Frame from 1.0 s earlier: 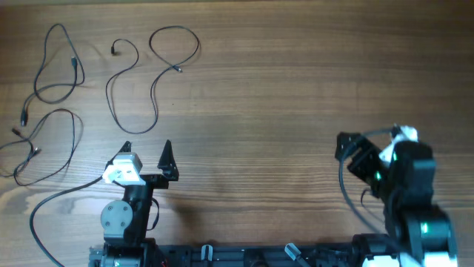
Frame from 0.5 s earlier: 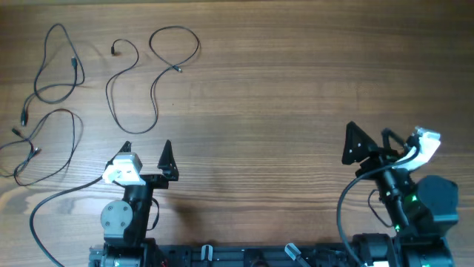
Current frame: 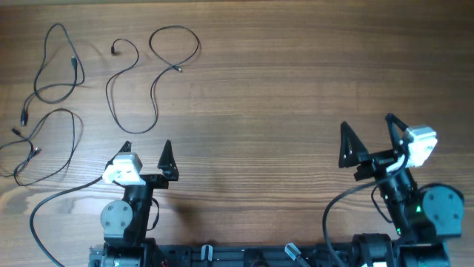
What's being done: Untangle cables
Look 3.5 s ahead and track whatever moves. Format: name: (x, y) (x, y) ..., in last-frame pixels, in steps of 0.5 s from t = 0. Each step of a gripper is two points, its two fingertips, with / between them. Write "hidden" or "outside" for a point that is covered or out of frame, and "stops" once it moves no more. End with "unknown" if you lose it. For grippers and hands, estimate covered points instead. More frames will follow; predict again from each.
robot's right gripper: (344, 122)/(386, 114) (340, 131)/(383, 121) (332, 139)/(371, 131) stops

